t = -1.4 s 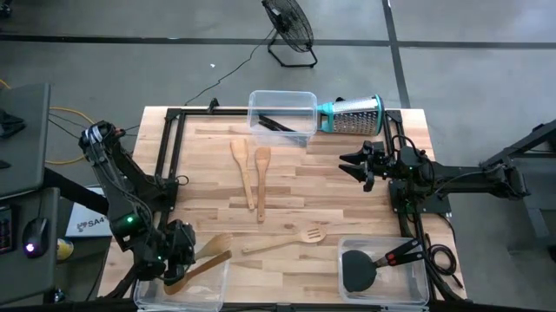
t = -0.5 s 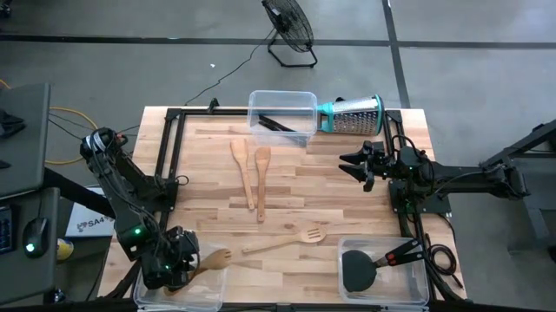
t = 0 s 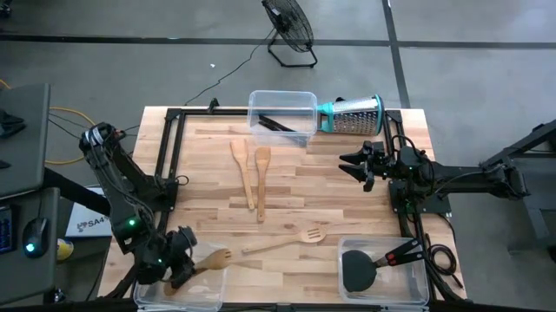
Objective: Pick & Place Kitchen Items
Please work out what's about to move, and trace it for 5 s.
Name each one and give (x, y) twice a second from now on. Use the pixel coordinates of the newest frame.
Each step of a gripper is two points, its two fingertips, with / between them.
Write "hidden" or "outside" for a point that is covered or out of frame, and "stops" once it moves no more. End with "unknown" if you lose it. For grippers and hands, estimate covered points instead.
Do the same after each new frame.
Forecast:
robot's left gripper: (195, 266)/(197, 272) (214, 244)/(217, 248) (240, 219)/(243, 223) (252, 197)/(256, 200) (262, 171)/(266, 174) (261, 158)/(269, 159) (245, 150)/(255, 150) (240, 157)/(251, 159) (238, 162)/(250, 163) (236, 169)/(247, 168) (238, 170)/(249, 169)

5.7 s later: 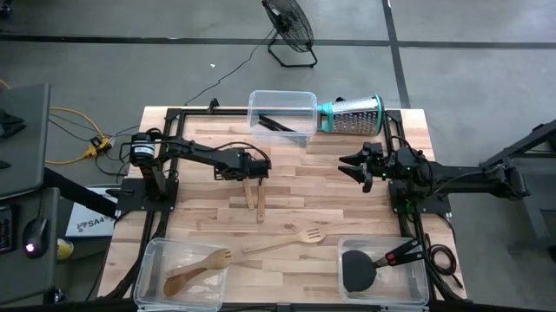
light wooden spatula: (243, 172) (242, 174) (242, 175) (239, 178) (233, 181) (232, 178) (238, 179) (269, 174) (288, 159) (295, 143) (297, 134)
robot's left gripper: (232, 175)/(244, 175) (234, 177)/(242, 176) (236, 179)/(240, 179) (235, 182)/(239, 182) (230, 179)/(235, 180) (232, 173)/(236, 174) (238, 177)/(242, 179) (267, 174)/(269, 177) (288, 159)/(288, 163) (295, 143)/(294, 149) (295, 142)/(293, 148)

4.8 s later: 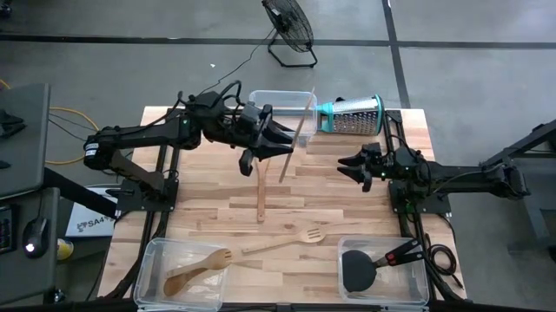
light wooden spatula: (297, 134) (296, 134) (296, 133) (298, 130) (304, 132) (306, 133) (307, 133) (309, 133) (333, 149) (364, 181) (395, 221)
robot's right gripper: (337, 168)/(337, 161) (344, 176)/(340, 168) (334, 166)/(331, 153) (308, 168)/(308, 146) (287, 161)/(289, 139) (290, 155)/(291, 144) (291, 153)/(291, 147) (294, 155)/(295, 149) (323, 159)/(323, 154) (366, 205)/(363, 201) (411, 238)/(409, 235)

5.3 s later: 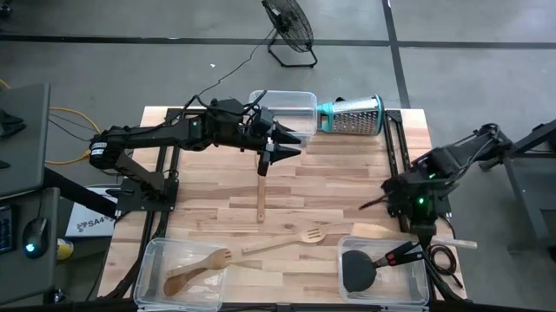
light wooden spatula: (413, 237) (416, 241) (410, 244) (405, 247) (406, 253) (408, 250) (410, 248) (396, 264) stops
robot's right gripper: (425, 249)/(425, 246) (429, 253)/(430, 248) (433, 246)/(434, 241) (421, 259)/(420, 254) (428, 253)/(426, 247) (425, 248)/(422, 243) (425, 245)/(420, 235) (427, 248)/(423, 234) (434, 252)/(431, 238) (439, 245)/(438, 232) (418, 221)/(418, 209)

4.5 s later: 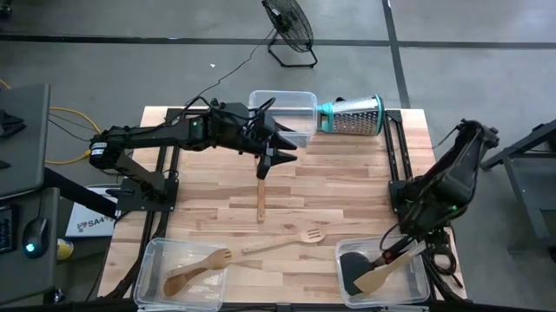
reddish wooden spatula: (261, 184) (261, 184) (261, 184) (261, 184) (261, 184) (261, 184) (261, 184) (261, 184) (262, 184) (262, 184) (268, 196)
robot's left gripper: (297, 147)/(297, 157) (293, 146)/(295, 154) (277, 138)/(284, 143) (264, 146)/(273, 147) (264, 164)/(273, 164) (260, 170)/(269, 171) (256, 175)/(270, 177) (257, 176)/(267, 178) (255, 183)/(263, 185) (257, 185)/(261, 186) (267, 192)/(270, 194)
robot's right gripper: (439, 245)/(438, 232) (418, 221)/(418, 209) (394, 186)/(395, 175) (393, 154)/(396, 146) (397, 146)/(398, 139) stops

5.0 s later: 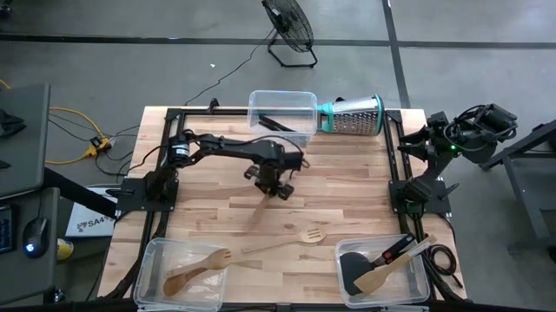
reddish wooden spatula: (268, 196) (292, 191) (326, 177) (343, 168) (349, 163) stops
robot's left gripper: (267, 192)/(270, 194) (294, 190)/(296, 192) (325, 177)/(324, 180) (345, 169)/(343, 173) (348, 165)/(346, 168) stops
robot's right gripper: (397, 149)/(399, 141) (397, 149)/(399, 141) (397, 149)/(399, 140) (397, 149)/(399, 140) (402, 167)/(401, 158) (396, 147)/(397, 137) (386, 160)/(385, 150) (373, 184)/(370, 174) (365, 193)/(362, 187) (353, 191)/(351, 185) (351, 182)/(349, 176)

